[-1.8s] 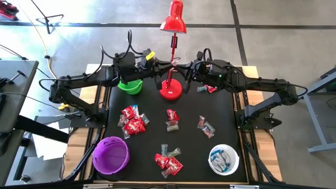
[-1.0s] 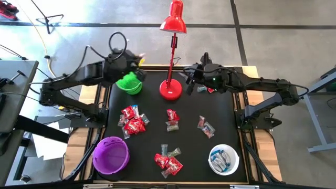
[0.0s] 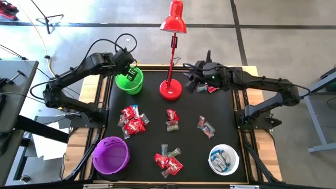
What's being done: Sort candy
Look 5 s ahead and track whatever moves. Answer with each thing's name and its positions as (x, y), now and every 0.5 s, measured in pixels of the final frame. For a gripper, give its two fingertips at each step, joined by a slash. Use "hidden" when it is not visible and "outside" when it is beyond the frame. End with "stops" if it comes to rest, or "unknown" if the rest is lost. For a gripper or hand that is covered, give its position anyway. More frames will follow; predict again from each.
teal candy in clear wrapper: (202, 89) (202, 89) (202, 89) hidden hidden (202, 89) (202, 89) (202, 89) (200, 84) (195, 74) (190, 65)
left gripper: (125, 72)/(131, 73) (138, 68)/(143, 72) (150, 64)/(152, 69) (154, 63)/(154, 67) (152, 58)/(153, 62) (149, 54)/(152, 59) (149, 54)/(151, 58) (149, 54)/(151, 58) (153, 55)/(155, 59) (160, 56)/(162, 61) (167, 58)/(169, 62)
right gripper: (186, 68)/(183, 74) (198, 82)/(198, 88) (202, 85)/(202, 92) (203, 86)/(203, 92) (202, 86)/(202, 92) (202, 86)/(202, 92) (202, 87)/(202, 91) (203, 87)/(203, 90) (200, 83)/(200, 85) (194, 75)/(194, 77) (188, 67)/(188, 69)

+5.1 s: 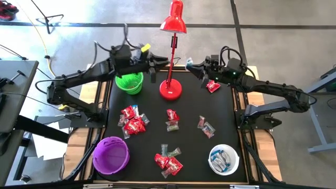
teal candy in clear wrapper: (189, 63) (189, 66) (188, 69) (188, 72) (187, 74) (187, 75) (176, 71) (151, 69) (125, 71) hidden (133, 85)
left gripper: (168, 58)/(170, 62) (181, 64)/(182, 69) (186, 67)/(186, 72) (186, 70)/(185, 76) (186, 72)/(186, 77) (186, 75)/(186, 77) (176, 71)/(176, 72) (150, 69)/(151, 70) (124, 71)/(127, 72) (124, 72)/(131, 73) (135, 72)/(140, 76)
right gripper: (187, 66)/(186, 68) (186, 68)/(185, 70) (185, 72)/(185, 74) (185, 75)/(185, 77) (185, 76)/(184, 78) (184, 78)/(184, 80) (185, 78)/(185, 82) (187, 77)/(186, 83) (190, 77)/(188, 82) (190, 79)/(189, 83) (194, 84)/(193, 87)

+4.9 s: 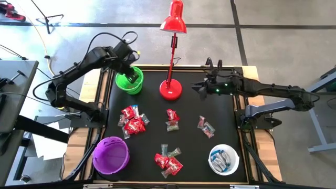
left gripper: (130, 73)/(136, 77) (155, 69)/(156, 74) (155, 68)/(156, 72) (152, 63)/(152, 67) stops
right gripper: (193, 83)/(192, 87) (201, 85)/(200, 89) (205, 82)/(204, 87) (210, 79)/(211, 84) (208, 80)/(210, 87) (207, 80)/(209, 85) (206, 79)/(209, 84) (207, 82)/(209, 86) (207, 84)/(209, 86) (207, 86)/(209, 88) (204, 85)/(205, 87)

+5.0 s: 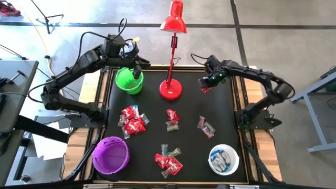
red candy packet: (206, 87) (186, 70) (183, 68) (181, 66) stops
left gripper: (150, 61)/(151, 66) (155, 62)/(156, 67) (163, 64)/(164, 69) (171, 66)/(171, 71) (174, 63)/(174, 70) (176, 60)/(177, 68) (178, 61)/(180, 69) (180, 62)/(182, 69) stops
right gripper: (204, 85)/(205, 87) (187, 70)/(187, 72) (184, 69)/(184, 71) (181, 67)/(181, 69) stops

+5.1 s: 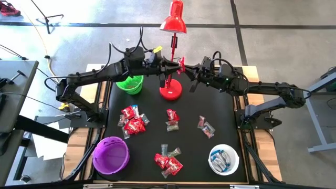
red candy packet: (182, 65) (181, 65) (181, 66) (182, 67) (182, 68) (181, 69) (180, 69) (175, 69) (156, 88) (130, 120) (109, 145)
left gripper: (181, 64)/(181, 68) (180, 62)/(181, 70) (181, 61)/(182, 70) (183, 61)/(184, 70) (184, 64)/(184, 70) (184, 66)/(184, 69) (183, 67)/(183, 69) (177, 68)/(177, 70) (158, 87)/(158, 89) (131, 118)/(132, 119) (107, 147)/(109, 148)
right gripper: (183, 66)/(182, 68) (182, 67)/(182, 69) (182, 67)/(182, 69) (182, 68)/(182, 70) (182, 68)/(182, 70) (182, 69)/(181, 71) (182, 68)/(181, 72) (188, 67)/(186, 73) (195, 72)/(193, 78) (198, 81)/(198, 87) (202, 89)/(202, 95)

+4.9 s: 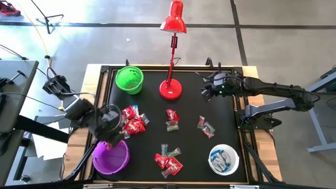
red candy packet: (109, 145) hidden hidden hidden (112, 156) (113, 156) (114, 154) stops
left gripper: (109, 143)/(110, 144) (104, 159)/(106, 160) (105, 158)/(109, 160) (109, 154)/(115, 157) (120, 130)/(127, 132) (131, 107)/(138, 109) (135, 89)/(141, 92) (121, 75)/(126, 79) (108, 63)/(112, 68) (100, 60)/(104, 64) (88, 57)/(92, 62)
right gripper: (202, 88)/(202, 93) (203, 94)/(204, 99) (206, 99)/(206, 105) (208, 101)/(208, 106) (208, 103)/(207, 110) (202, 103)/(201, 111) (201, 83)/(201, 89) (203, 79)/(204, 85) (206, 76)/(207, 82) (207, 77)/(208, 82) (208, 78)/(208, 81)

